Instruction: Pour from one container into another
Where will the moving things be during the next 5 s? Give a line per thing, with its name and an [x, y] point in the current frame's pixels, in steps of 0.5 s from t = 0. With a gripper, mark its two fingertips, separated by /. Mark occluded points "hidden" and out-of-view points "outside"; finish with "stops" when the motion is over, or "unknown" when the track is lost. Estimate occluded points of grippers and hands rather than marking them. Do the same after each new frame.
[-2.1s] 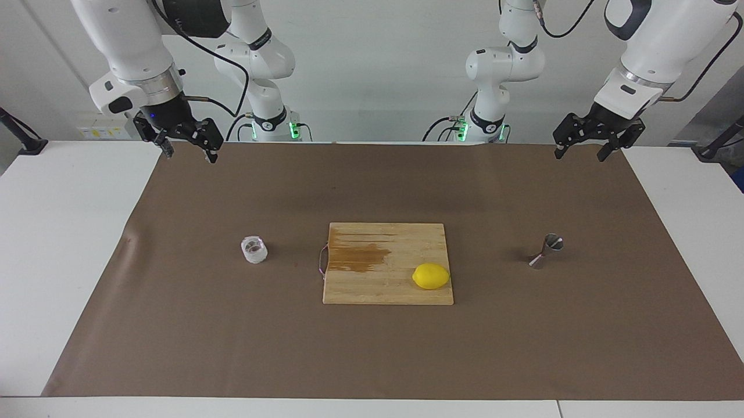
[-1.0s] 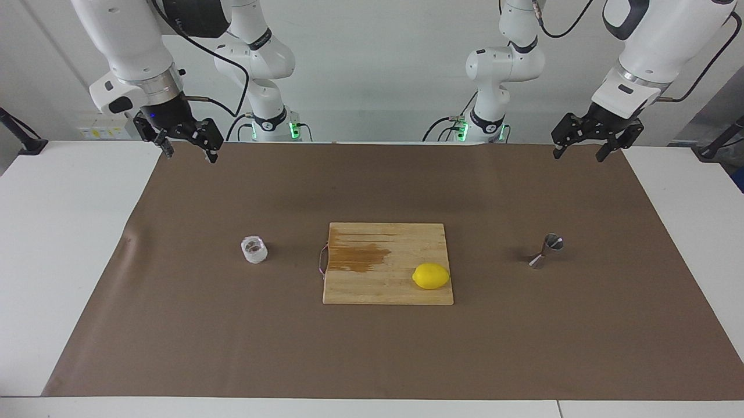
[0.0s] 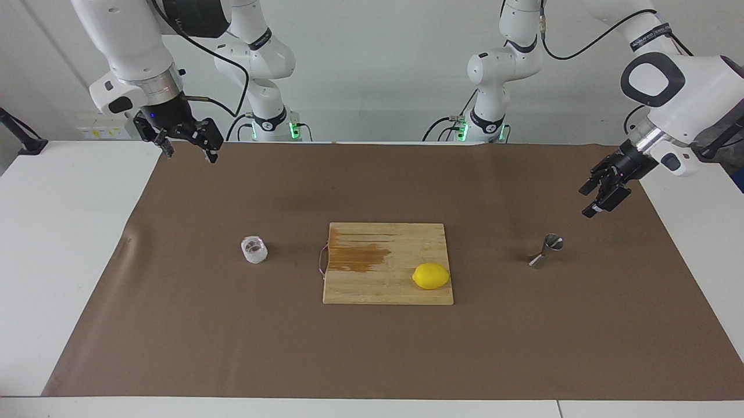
robot's left gripper: [588, 214]/[584, 194] [587, 231]/[560, 206] [587, 240]/[555, 219] [581, 243]/[549, 224] [572, 247]/[540, 229] [572, 248]/[540, 230] [566, 250]/[536, 234] stops

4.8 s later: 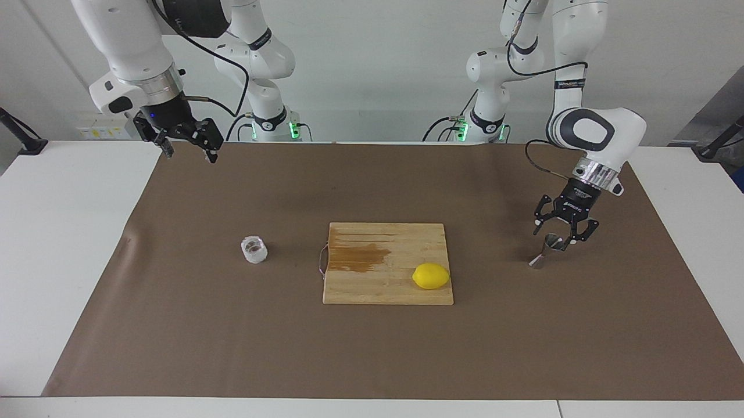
metal jigger: [545, 251] [545, 251] [545, 251] [545, 251] [541, 252] [525, 249] [506, 247] [458, 236] [418, 230] [380, 234] [364, 242]
robot's left gripper: [564, 250]/[537, 235] [566, 250]/[539, 236] [566, 251]/[540, 237] [564, 252]/[538, 238] [559, 251]/[541, 242] [556, 252]/[538, 241] [523, 245]/[507, 232] [458, 230]/[446, 216] [408, 217]/[399, 204] [384, 229]/[375, 216] [371, 244]/[361, 230]

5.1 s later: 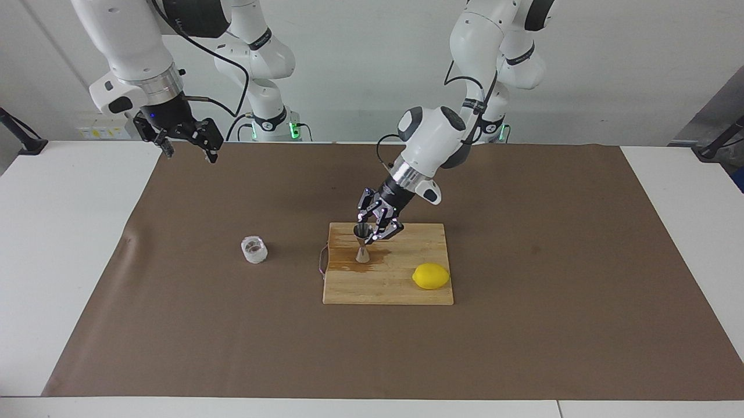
robot's left gripper: [368, 244]/[359, 230] [361, 239]/[352, 226] [361, 239]/[352, 226] [367, 241]/[350, 218] [363, 233]/[349, 208] [389, 223]/[382, 199] [441, 240]/[442, 218] [510, 244]/[520, 225] [552, 240]/[571, 225] [564, 208]/[602, 206] [568, 163]/[609, 163]
robot's right gripper: [172, 154]/[212, 159] [172, 154]/[212, 159] [172, 154]/[212, 159] [172, 154]/[212, 159] [172, 154]/[212, 159] [168, 155]/[210, 157] [157, 171]/[197, 156] [173, 202]/[202, 175] [204, 241]/[223, 212] [234, 256]/[251, 228] [247, 266]/[263, 239]

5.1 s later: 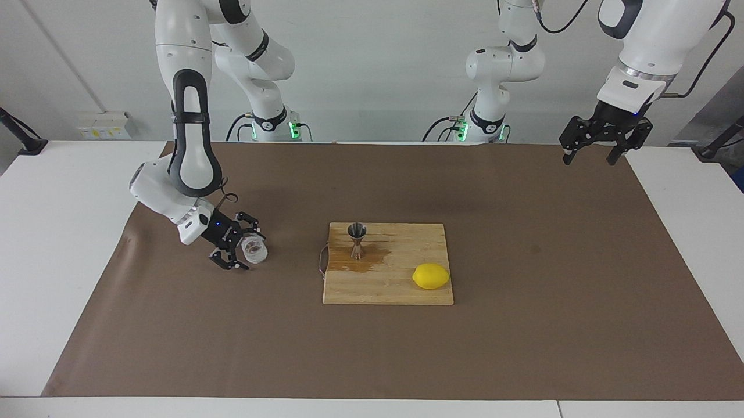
small clear glass cup: [253, 250] [253, 250] [253, 250] [261, 247] [302, 231] [327, 223] [343, 217] stops
robot's left gripper: [569, 160]/[610, 160] [575, 147]/[617, 146] [569, 137]/[610, 137] stops
robot's right gripper: [249, 268]/[264, 241] [252, 268]/[267, 242] [257, 265]/[265, 250] [273, 259]/[281, 243] [304, 247]/[312, 231] [328, 238]/[336, 223] [336, 235]/[343, 220] [333, 235]/[338, 220] stops

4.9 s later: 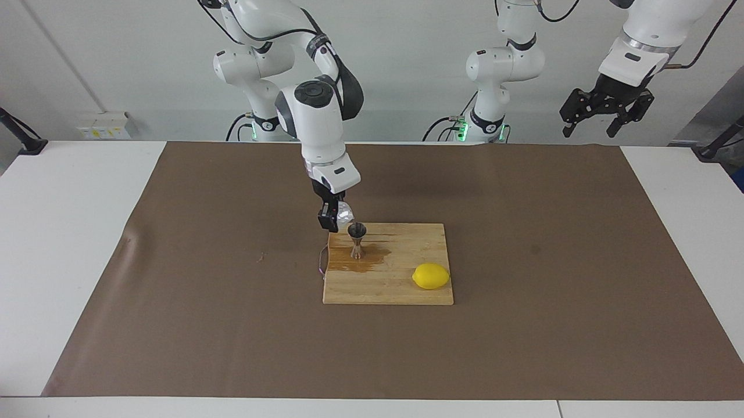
small clear glass cup: [343, 214] [346, 211] [345, 211] [344, 212] [344, 212] [344, 214] [345, 213] [329, 217] [292, 228] [273, 232] [257, 235]
robot's right gripper: [333, 231]/[338, 217] [336, 230]/[340, 216] [335, 229]/[339, 215] [335, 230]/[339, 216] [334, 230]/[339, 217] [334, 231]/[340, 217] [335, 230]/[342, 216] [314, 238]/[321, 223] [287, 246]/[294, 230] [260, 250]/[265, 235] [259, 252]/[264, 238]

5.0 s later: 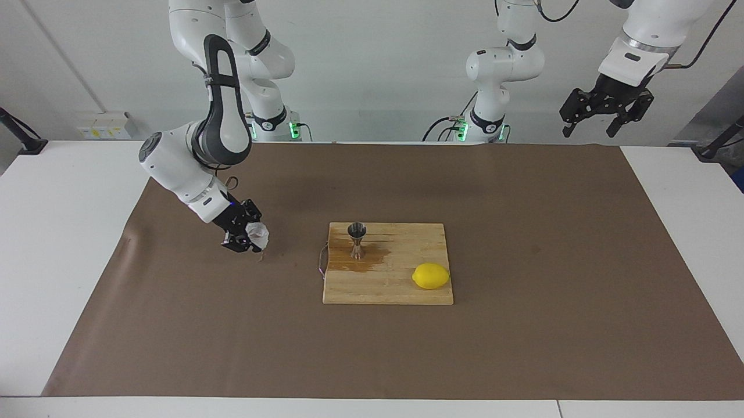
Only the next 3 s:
robot's right gripper: [259, 252]/[264, 238] [259, 258]/[266, 240] [260, 255]/[274, 230] [255, 242]/[273, 216] [240, 221]/[266, 200] [221, 190]/[255, 185] [198, 155]/[235, 159]

